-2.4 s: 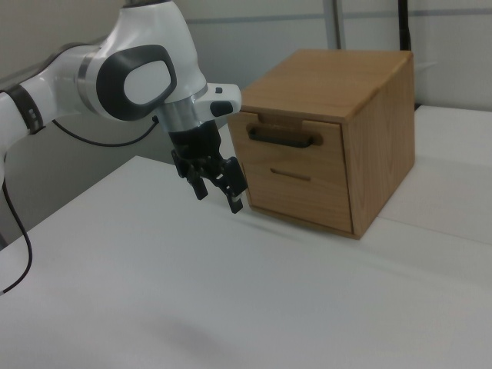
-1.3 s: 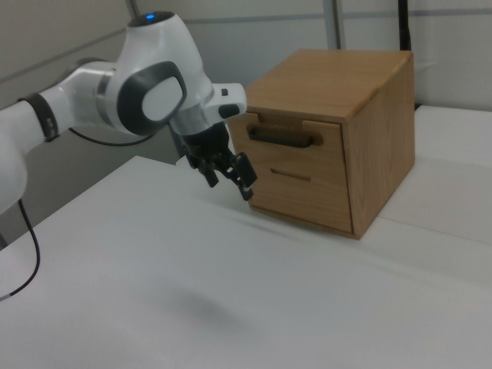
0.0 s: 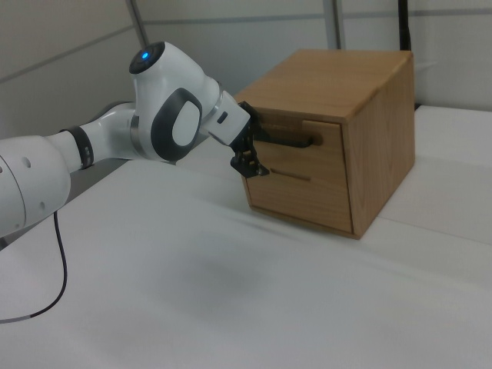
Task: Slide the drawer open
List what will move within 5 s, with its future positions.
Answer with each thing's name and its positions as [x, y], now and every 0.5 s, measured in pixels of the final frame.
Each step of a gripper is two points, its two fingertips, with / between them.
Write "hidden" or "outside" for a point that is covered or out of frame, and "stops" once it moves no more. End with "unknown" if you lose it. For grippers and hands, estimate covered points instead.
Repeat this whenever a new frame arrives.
wooden drawer with black handle: [308, 128] [308, 128] [308, 128] [308, 128] [308, 128] [305, 131] [299, 138] [289, 148] [280, 158] [273, 166] [266, 173]
gripper: [266, 173]/[267, 140] [259, 177]/[267, 144] [262, 167]/[268, 135] [270, 161]/[274, 135] [278, 153]/[280, 141] [278, 150]/[280, 144] [266, 162]/[267, 155] [252, 175]/[254, 168] [239, 189]/[241, 182] [227, 200]/[229, 193] [223, 205]/[225, 198]

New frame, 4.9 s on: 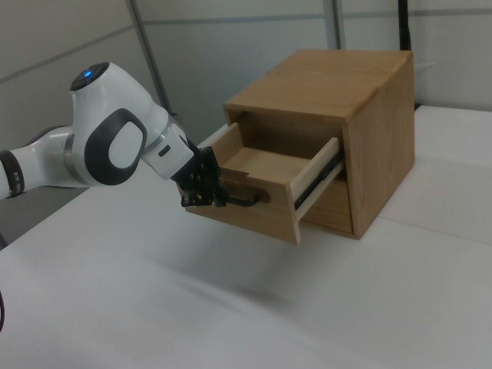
wooden drawer with black handle: [267, 172] [263, 176] [260, 180] stops
gripper: [224, 204]/[226, 197] [214, 212]/[216, 205] [209, 216]/[211, 209] [200, 222]/[208, 198] [201, 203]/[204, 168] [186, 211]/[165, 194] [189, 214]/[158, 205] stops

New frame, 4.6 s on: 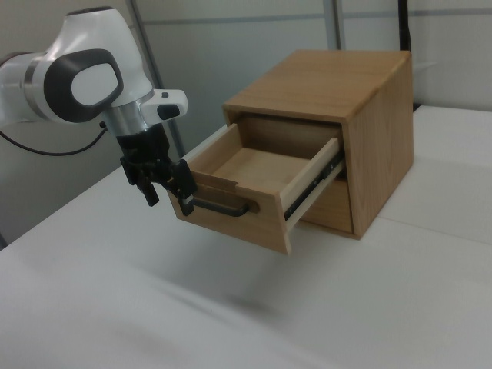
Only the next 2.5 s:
gripper: [189, 213]/[157, 205] [188, 214]/[156, 206] [187, 212]/[154, 204] [182, 208]/[150, 201] [181, 207]/[149, 200] unknown

